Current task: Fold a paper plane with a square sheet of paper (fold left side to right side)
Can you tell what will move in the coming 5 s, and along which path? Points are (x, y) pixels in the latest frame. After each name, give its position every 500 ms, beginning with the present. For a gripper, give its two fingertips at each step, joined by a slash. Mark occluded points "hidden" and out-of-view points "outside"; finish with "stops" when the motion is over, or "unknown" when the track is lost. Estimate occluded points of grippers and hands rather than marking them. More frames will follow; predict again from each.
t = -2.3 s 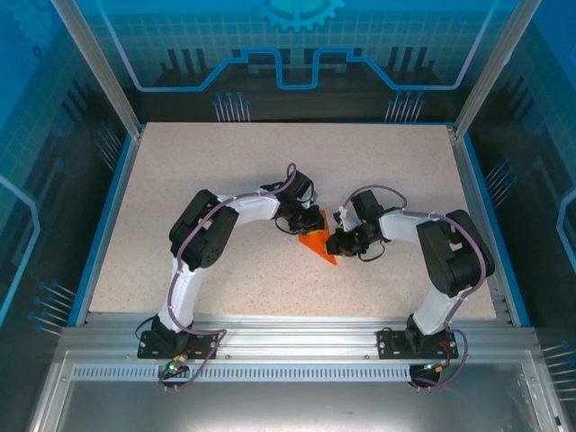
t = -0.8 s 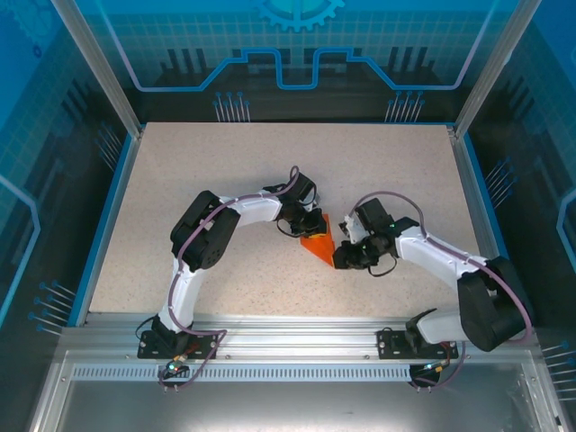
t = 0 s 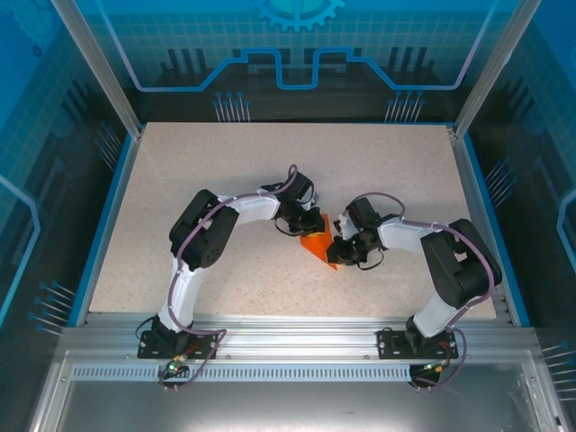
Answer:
robot's left gripper: (319, 234)/(322, 233) (295, 210)/(298, 209) (286, 211)/(289, 210) (324, 241)/(327, 240) (325, 250)/(328, 249) (324, 248)/(327, 247) (309, 214)/(312, 212) (294, 203)/(301, 200) (289, 221)/(302, 216) (313, 230)/(323, 226) (319, 225)/(322, 224)
robot's right gripper: (329, 262)/(332, 263) (329, 263)/(332, 263) (330, 262)/(331, 263) (330, 262)/(331, 263) (330, 262)/(331, 263) (330, 262)/(331, 263) (329, 262)/(331, 262) (329, 262)/(335, 263) (337, 236)/(356, 239) (334, 239)/(355, 244) (337, 233)/(354, 240)

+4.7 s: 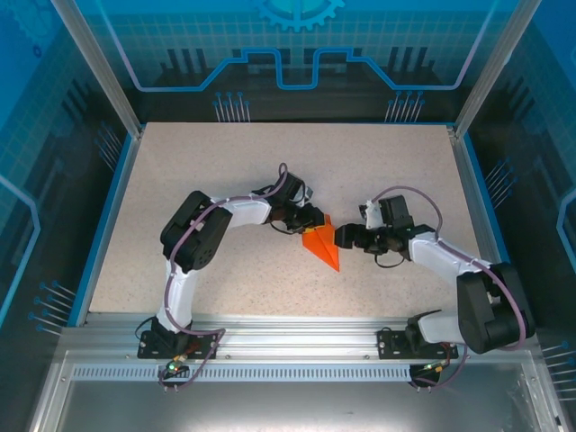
orange folded paper: (321, 238) (320, 229) (317, 214) (314, 199) (318, 200) (320, 203) (314, 223) (314, 228) stops
robot's left gripper: (317, 228)/(324, 225) (318, 212)/(320, 211) (308, 179)/(310, 178) (312, 180)/(314, 179) (307, 190)/(314, 187) (242, 188)/(264, 184) (214, 200)/(241, 194) (215, 202)/(243, 196) (251, 219)/(276, 210) (295, 242)/(317, 234) (310, 243)/(324, 237)
robot's right gripper: (335, 239)/(354, 243) (339, 227)/(353, 235) (335, 213)/(342, 220) (318, 209)/(322, 216) (321, 216)/(321, 217) (325, 220)/(327, 219) (328, 226)/(329, 224) (313, 252)/(323, 233) (321, 244)/(350, 230) (348, 234)/(374, 238) (347, 236)/(372, 241)

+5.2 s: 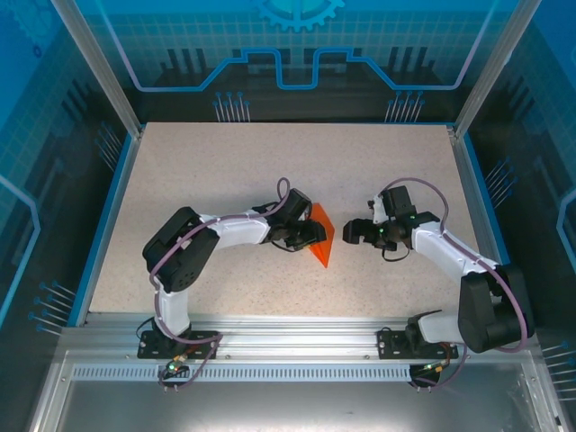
orange folded paper: (318, 230) (322, 229) (315, 224) (319, 228) (318, 237) (317, 241) (315, 245) stops
robot's left gripper: (313, 244)/(323, 240) (317, 240)/(318, 240) (309, 236)/(309, 236) (311, 240)/(312, 240) (297, 239)/(309, 238) (308, 246)/(317, 246) (310, 257)/(318, 256) (307, 257)/(314, 257) (307, 256)/(311, 256) stops
robot's right gripper: (346, 236)/(371, 241) (343, 231)/(362, 238) (332, 225)/(344, 231) (327, 222)/(330, 224) (330, 229)/(330, 229) (322, 236)/(322, 236) (326, 240)/(326, 240) (324, 242)/(327, 243) (322, 247)/(328, 250) (318, 242)/(324, 245) (319, 245)/(328, 249)

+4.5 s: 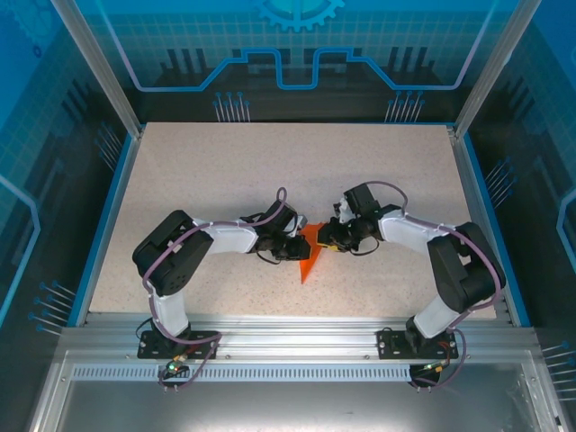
robot's left gripper: (306, 257)/(309, 257) (305, 257)/(308, 256) (305, 256)/(308, 256) (305, 255)/(310, 256) (304, 252)/(320, 259) (309, 264)/(327, 277) (309, 263)/(322, 273) (309, 267)/(315, 272) (310, 268)/(314, 270) (302, 260)/(305, 261) (304, 258)/(307, 258)
robot's right gripper: (318, 242)/(324, 245) (319, 245)/(328, 249) (322, 235)/(329, 240) (324, 230)/(324, 230) (325, 231)/(325, 231) (326, 233)/(326, 233) (325, 233)/(325, 233) (325, 233)/(325, 233) (323, 226)/(331, 230) (334, 232)/(351, 239) (317, 238)/(330, 243)

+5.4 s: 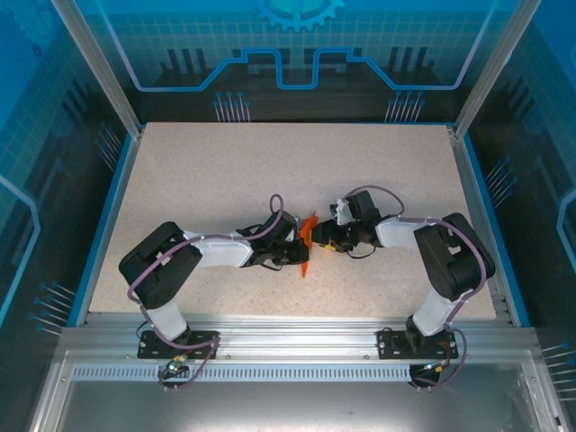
robot's left gripper: (305, 256)/(307, 256) (303, 256)/(305, 255) (304, 256)/(308, 255) (297, 254)/(306, 251) (289, 239)/(296, 235) (297, 235)/(302, 231) (298, 234)/(303, 231) (300, 233)/(301, 232) (297, 235)/(297, 235) stops
robot's right gripper: (310, 239)/(320, 244) (306, 236)/(314, 240) (305, 235)/(312, 239) (305, 236)/(312, 239) (305, 236)/(312, 239) (305, 236)/(312, 239) (305, 236)/(312, 239) (305, 236)/(312, 239) (305, 236)/(312, 239) (308, 235)/(316, 238) (305, 230)/(310, 232)

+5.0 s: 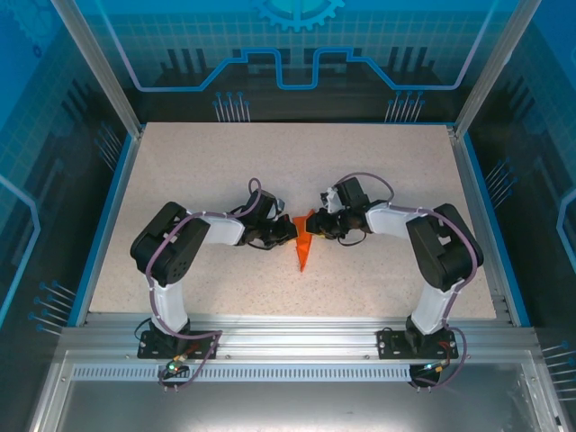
robot's right gripper: (305, 230)/(310, 232) (303, 230)/(308, 232) (301, 231)/(306, 233) (300, 232)/(305, 234) (301, 238)/(307, 240) (294, 250)/(303, 248) (301, 257)/(309, 253) (296, 258)/(304, 254) (298, 260)/(308, 256) (315, 236)/(326, 237) (309, 241)/(318, 243)

